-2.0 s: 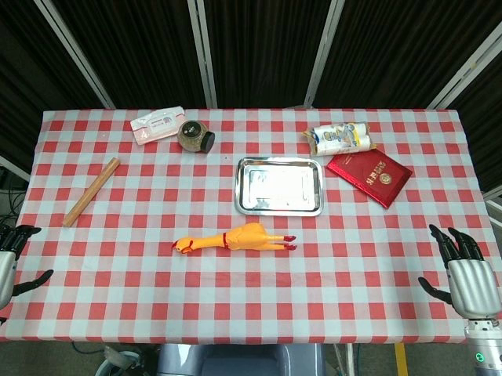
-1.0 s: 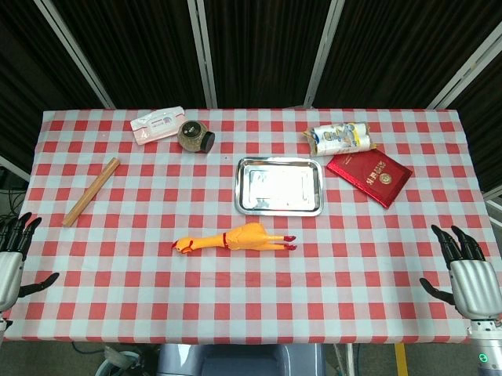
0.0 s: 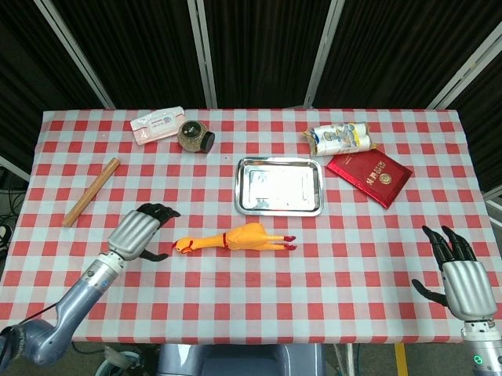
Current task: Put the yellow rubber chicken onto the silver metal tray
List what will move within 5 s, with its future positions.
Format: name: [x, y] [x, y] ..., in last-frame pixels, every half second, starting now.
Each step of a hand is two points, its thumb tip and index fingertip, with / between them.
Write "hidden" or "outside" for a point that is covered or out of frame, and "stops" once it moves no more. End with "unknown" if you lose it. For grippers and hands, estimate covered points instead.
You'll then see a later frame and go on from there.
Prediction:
yellow rubber chicken: [235, 239] [235, 239] [235, 239] [236, 240] [238, 237] [242, 228] [255, 221] [282, 227] [299, 228] [303, 229] [304, 226]
left robot hand: [168, 255]/[180, 215] [202, 258]/[214, 226] [212, 248]/[219, 228] [213, 247]/[219, 231] [215, 245]/[222, 230] [216, 234]/[223, 220] [226, 225]/[233, 210] [252, 227]/[260, 213] [270, 230]/[278, 214] [275, 234]/[283, 219] [274, 236]/[283, 221]
right robot hand: [413, 280]/[423, 226] [419, 284]/[431, 230] [422, 285]/[435, 231] [424, 287]/[437, 232] [422, 287]/[435, 232] [397, 285]/[403, 230] [352, 277]/[352, 220] [316, 266]/[316, 203] [298, 256]/[298, 193] [297, 244]/[300, 184] [301, 239]/[301, 187]

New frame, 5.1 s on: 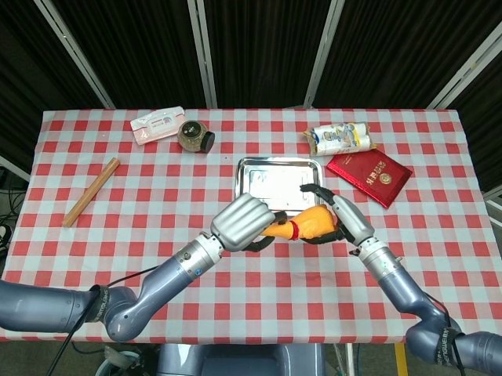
yellow rubber chicken: [304, 226] [307, 222] [311, 221] [312, 223] [313, 223] [314, 222] [314, 224] [316, 226] [315, 228] [315, 228] [309, 226]
left robot hand: [274, 237]/[282, 222] [274, 233]/[281, 217] [274, 227]/[278, 211] [275, 224]/[278, 209] [276, 226]/[280, 211] [277, 226]/[280, 211] [278, 224]/[281, 210] [280, 227]/[282, 213] [278, 230]/[281, 215] [278, 230]/[280, 215] [272, 227]/[274, 213]
right robot hand: [302, 238]/[300, 188] [310, 232]/[308, 202] [314, 232]/[310, 200] [316, 234]/[311, 200] [319, 233]/[314, 203] [322, 231]/[316, 205] [319, 238]/[314, 202] [320, 239]/[315, 202] [322, 237]/[317, 211] [322, 239]/[318, 211] [320, 247]/[320, 193]

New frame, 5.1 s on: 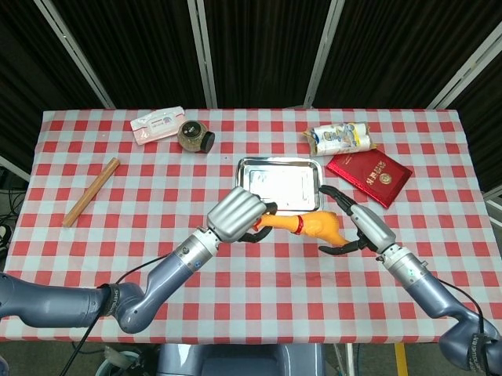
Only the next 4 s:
yellow rubber chicken: [308, 226] [293, 203] [282, 185] [280, 183] [281, 183] [278, 183] stops
left robot hand: [271, 226]/[273, 212] [256, 210]/[256, 195] [248, 197]/[246, 183] [248, 196]/[246, 183] [251, 195]/[248, 183] [247, 192]/[244, 166] [230, 191]/[227, 151] [159, 198]/[154, 160] [87, 229]/[76, 191]
right robot hand: [319, 248]/[320, 189] [335, 240]/[340, 182] [343, 238]/[351, 182] [345, 238]/[354, 183] [347, 237]/[356, 183] [349, 237]/[358, 181] [353, 235]/[362, 178] [376, 232]/[386, 173] [406, 236]/[418, 179]

